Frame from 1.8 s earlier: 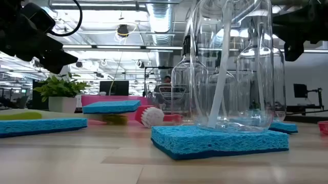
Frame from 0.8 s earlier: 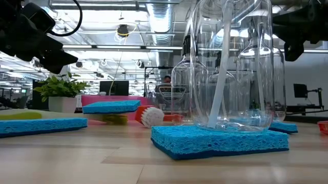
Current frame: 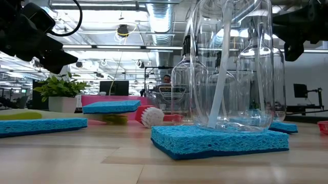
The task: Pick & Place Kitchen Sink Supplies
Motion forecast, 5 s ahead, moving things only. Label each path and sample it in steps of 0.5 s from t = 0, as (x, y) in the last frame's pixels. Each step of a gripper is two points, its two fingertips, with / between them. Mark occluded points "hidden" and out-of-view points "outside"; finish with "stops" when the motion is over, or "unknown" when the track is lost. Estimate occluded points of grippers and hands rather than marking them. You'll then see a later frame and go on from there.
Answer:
left gripper: (78, 59)/(64, 45) (80, 49)/(65, 34) (82, 40)/(67, 22) (84, 31)/(70, 12) (90, 26)/(80, 8) (97, 33)/(91, 16) (100, 47)/(95, 30) (112, 43)/(106, 25) (115, 48)/(111, 34) (117, 49)/(114, 36) (119, 50)/(117, 37)
right gripper: (264, 29)/(265, 20) (264, 29)/(265, 20) (264, 29)/(265, 20) (264, 29)/(265, 20) (264, 28)/(265, 20) (264, 23)/(266, 13) (264, 11)/(267, 0) (262, 18)/(264, 11) (263, 27)/(268, 22) (264, 27)/(273, 17) (266, 31)/(278, 16)

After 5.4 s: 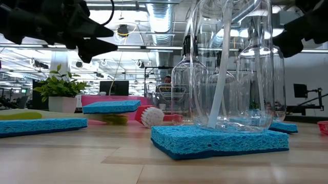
left gripper: (118, 48)/(114, 34) (114, 40)/(106, 26) (112, 34)/(101, 18) stops
right gripper: (269, 40)/(283, 27) (266, 44)/(281, 34) (259, 40)/(271, 29) (255, 39)/(268, 29) (251, 39)/(265, 29) (248, 38)/(262, 30) (243, 42)/(258, 33) stops

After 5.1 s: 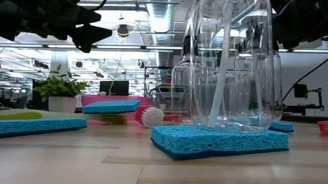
clear pump bottle: (258, 75) (258, 75) (258, 75) (257, 75) (256, 74) (255, 68) (252, 57) (248, 39) (242, 21) (234, 9) (228, 4)
right gripper: (243, 41)/(257, 34) (243, 41)/(257, 34) (243, 41)/(256, 34) (244, 39)/(255, 36) (244, 39)/(254, 36) (241, 32)/(251, 29) (239, 18)/(249, 15) outside outside outside outside

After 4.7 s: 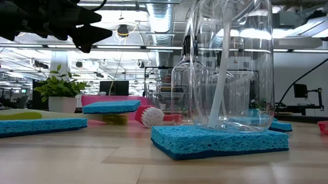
clear pump bottle: (231, 5) (226, 3) (222, 9) (216, 27) (210, 48) (208, 60) (208, 69) (208, 73) (209, 76) (209, 78) (209, 81)
right gripper: outside outside outside (207, 2)/(217, 0) (203, 19)/(214, 18) (201, 32)/(212, 31) (201, 40)/(212, 39) (201, 44)/(212, 43) (202, 47)/(213, 46) (198, 49)/(217, 48) (198, 45)/(219, 44)

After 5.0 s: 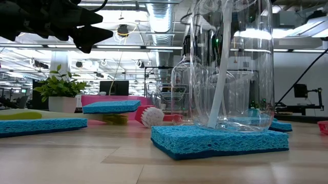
left gripper: (113, 34)/(103, 18) (114, 25)/(102, 10) (115, 17)/(102, 2) (115, 3)/(99, 0) (123, 11)/(111, 0) (127, 19)/(120, 3) (129, 23)/(125, 5) stops
right gripper: (198, 45)/(219, 44) (217, 31)/(233, 25) (236, 16)/(246, 6) (246, 30)/(256, 18) (236, 47)/(249, 39) (229, 55)/(243, 50) (225, 58)/(239, 55) (221, 59)/(237, 56) (217, 60)/(235, 57) (215, 59)/(233, 57) (215, 57)/(232, 56)

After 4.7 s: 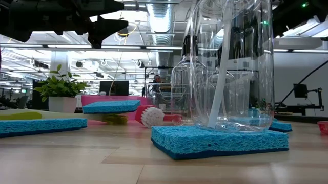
right gripper: (215, 59)/(232, 57) (214, 56)/(231, 56) (213, 57)/(230, 57) (212, 59)/(229, 60) (212, 59)/(228, 60) (213, 58)/(228, 58) (215, 55)/(228, 54) (219, 50)/(231, 50) (221, 45)/(234, 46) (221, 47)/(238, 48) (221, 54)/(238, 54)

